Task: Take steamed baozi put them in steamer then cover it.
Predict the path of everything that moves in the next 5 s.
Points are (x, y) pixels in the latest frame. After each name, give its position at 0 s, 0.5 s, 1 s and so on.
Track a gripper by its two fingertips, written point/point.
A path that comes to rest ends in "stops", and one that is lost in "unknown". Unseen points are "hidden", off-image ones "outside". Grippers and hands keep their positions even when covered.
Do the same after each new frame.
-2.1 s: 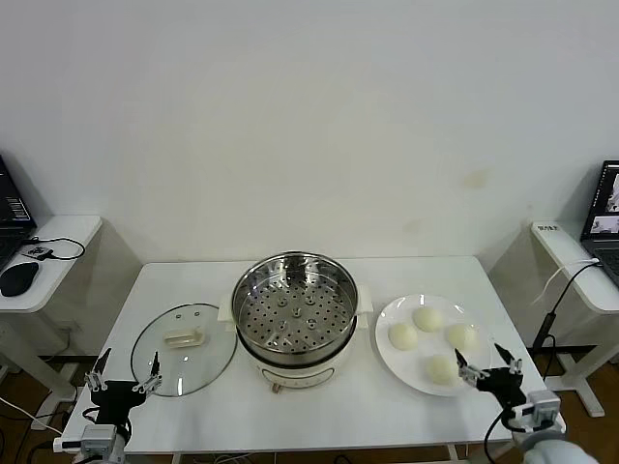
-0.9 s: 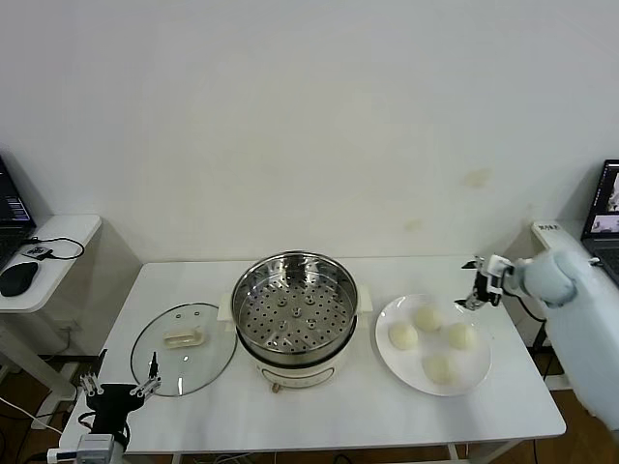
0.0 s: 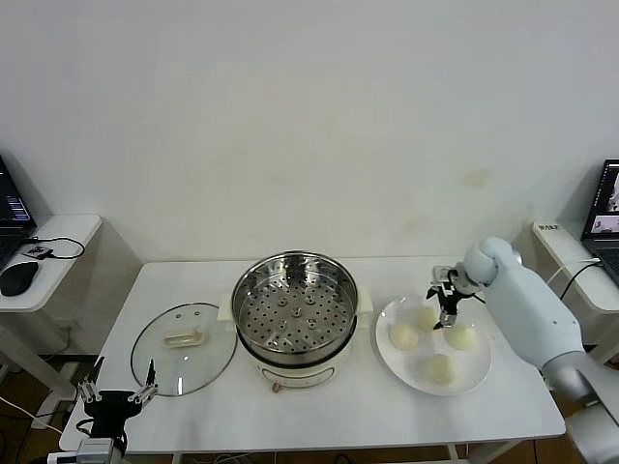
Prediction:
white baozi: (427, 318) (427, 318) (431, 312) (415, 269) (345, 231) (308, 240) (295, 259) (293, 270) (292, 276) (291, 280) (290, 281)
robot's left gripper: (102, 356)/(151, 358) (103, 359)/(151, 361) (103, 359)/(152, 361) (108, 358)/(156, 361) (103, 358)/(152, 360) (103, 359)/(152, 361) (102, 362)/(151, 364) (107, 364)/(155, 366) (109, 367)/(156, 369) (111, 368)/(158, 370) (119, 361)/(165, 365)
robot's right gripper: (427, 302)/(433, 332) (426, 307)/(432, 333) (430, 304)/(434, 325) (407, 253)/(411, 275) (332, 220)/(343, 243) (292, 238)/(315, 254) (279, 261)/(305, 269) (281, 269)/(306, 276) (277, 279)/(302, 286) (275, 265)/(307, 279) (322, 234)/(345, 265)

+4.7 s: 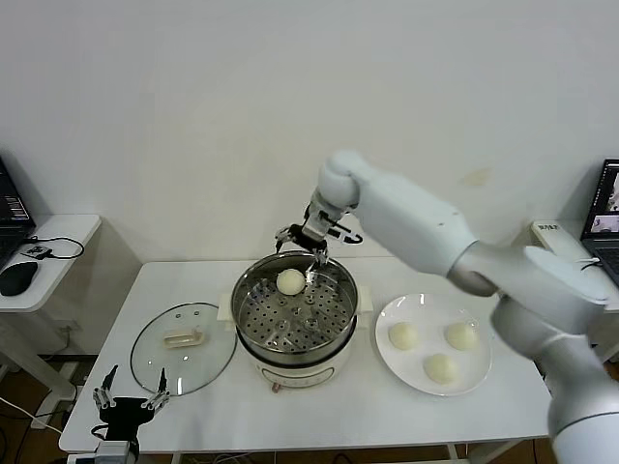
white baozi: (403, 335) (403, 335) (403, 335) (403, 335) (403, 335) (403, 335) (403, 335) (405, 324) (407, 309) (374, 272) (309, 269)
robot's left gripper: (114, 366)/(161, 368) (123, 361)/(169, 365) (129, 360)/(174, 365) (126, 368)/(171, 372) (125, 372)/(169, 376) (125, 374)/(169, 378) (126, 374)/(170, 378) (128, 376)/(171, 380) (126, 376)/(170, 379) (126, 368)/(170, 372) (123, 367)/(168, 370)
robot's right gripper: (281, 251)/(312, 271) (364, 240)/(381, 274) (430, 289)/(438, 325) (423, 308)/(429, 341) (411, 316)/(416, 348) (407, 321)/(411, 352) (405, 323)/(409, 354) (406, 326)/(408, 348) (410, 306)/(412, 328) (375, 260)/(378, 284) (305, 258)/(310, 282)

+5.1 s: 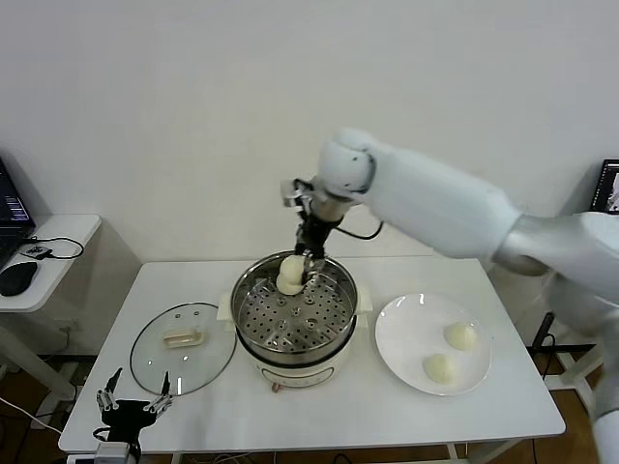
white baozi: (295, 270) (273, 296) (268, 305) stops
white baozi: (440, 368) (440, 368) (440, 368) (440, 368) (440, 368) (440, 368) (440, 368) (440, 368) (442, 359) (426, 320) (341, 259)
robot's left gripper: (122, 367)/(167, 371) (120, 366)/(166, 368) (124, 366)/(169, 368) (125, 366)/(171, 369) (131, 369)/(175, 372) (133, 379)/(177, 383) (133, 382)/(177, 385) (133, 383)/(176, 386) (135, 384)/(178, 387) (134, 376)/(178, 380) (119, 370)/(164, 373)
robot's right gripper: (295, 265)/(300, 288) (272, 293)/(276, 315) (266, 289)/(271, 321) (308, 266)/(317, 299) (399, 284)/(412, 319) (431, 332)/(444, 366) (435, 350)/(446, 383) (435, 354)/(445, 388) (442, 358)/(448, 380) (426, 309)/(432, 331) (331, 244)/(343, 264)

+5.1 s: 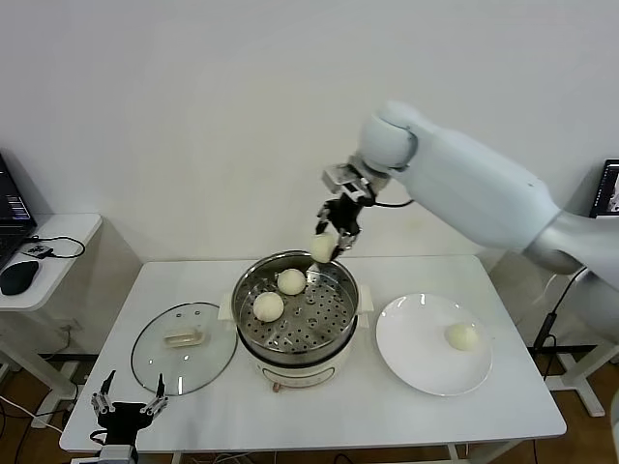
white baozi: (324, 247) (290, 273) (290, 312) (291, 330) (290, 336) stops
robot's left gripper: (116, 370)/(162, 373) (115, 369)/(162, 372) (113, 370)/(159, 372) (116, 369)/(161, 371) (115, 370)/(161, 372) (116, 370)/(161, 371) (124, 363)/(169, 365) (133, 363)/(177, 366) (139, 365)/(182, 368) (137, 369)/(180, 372) (138, 371)/(180, 373)
robot's right gripper: (316, 242)/(329, 263) (281, 274)/(302, 288) (279, 314)/(304, 323) (279, 332)/(305, 337) (279, 340)/(305, 344) (270, 325)/(309, 333) (305, 264)/(336, 290) (397, 256)/(409, 290) (440, 287)/(445, 320) (451, 308)/(455, 339) (462, 321)/(466, 351)

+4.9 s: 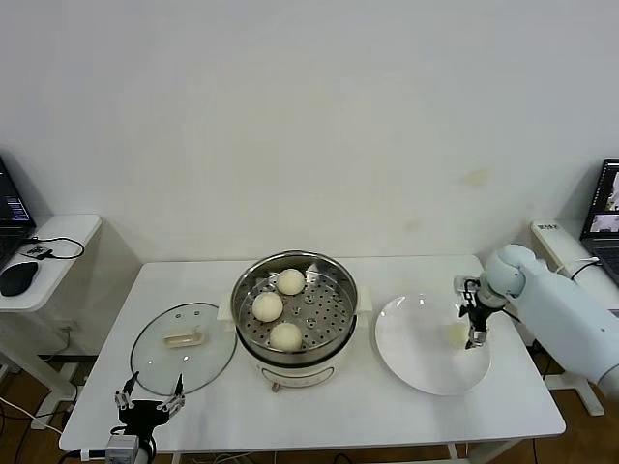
white baozi: (461, 336) (461, 336) (462, 330) (443, 303) (383, 266) (332, 268) (321, 291) (322, 303) stops
robot's left gripper: (138, 371)/(180, 373) (138, 373)/(180, 375) (139, 374)/(181, 376) (136, 371)/(178, 374) (130, 363)/(173, 366) (120, 359)/(165, 362) (118, 356)/(164, 359) (120, 357)/(165, 359) (122, 356)/(167, 358) (116, 346)/(162, 345) (122, 337)/(167, 336)
robot's right gripper: (462, 319)/(466, 350) (460, 322)/(464, 352) (461, 326)/(463, 348) (448, 299)/(450, 321) (385, 258)/(387, 280) (331, 258)/(335, 281) (320, 284)/(325, 306) (322, 295)/(327, 317) (324, 281)/(328, 312) (337, 215)/(331, 250) (424, 181)/(393, 205)

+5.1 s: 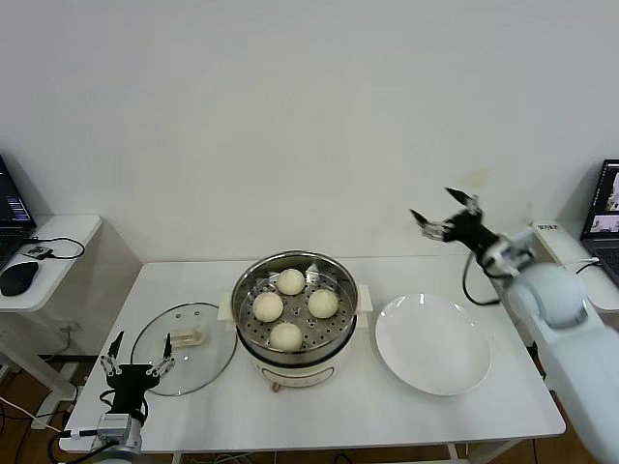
glass lid with cream handle: (184, 350) (184, 350) (184, 350) (184, 350) (184, 350) (184, 350) (184, 350) (183, 349) (180, 348) (169, 338) (145, 322)
robot's left gripper: (122, 334)/(168, 334) (126, 317)/(168, 330) (169, 321)/(188, 342) (176, 323)/(186, 345) (171, 316)/(178, 338) (169, 310)/(177, 333) (167, 304)/(177, 326) (167, 308)/(175, 325) (170, 318)/(172, 322) (161, 310)/(163, 311) (139, 292)/(140, 294)
robot's right gripper: (445, 188)/(410, 207) (497, 264)/(459, 268) (512, 307)/(472, 306) (521, 323)/(480, 321) (522, 330)/(481, 327) (521, 336)/(480, 333) (520, 340)/(479, 337) (520, 342)/(479, 339) (526, 347)/(485, 344) (526, 346)/(485, 342) (524, 338)/(483, 334)

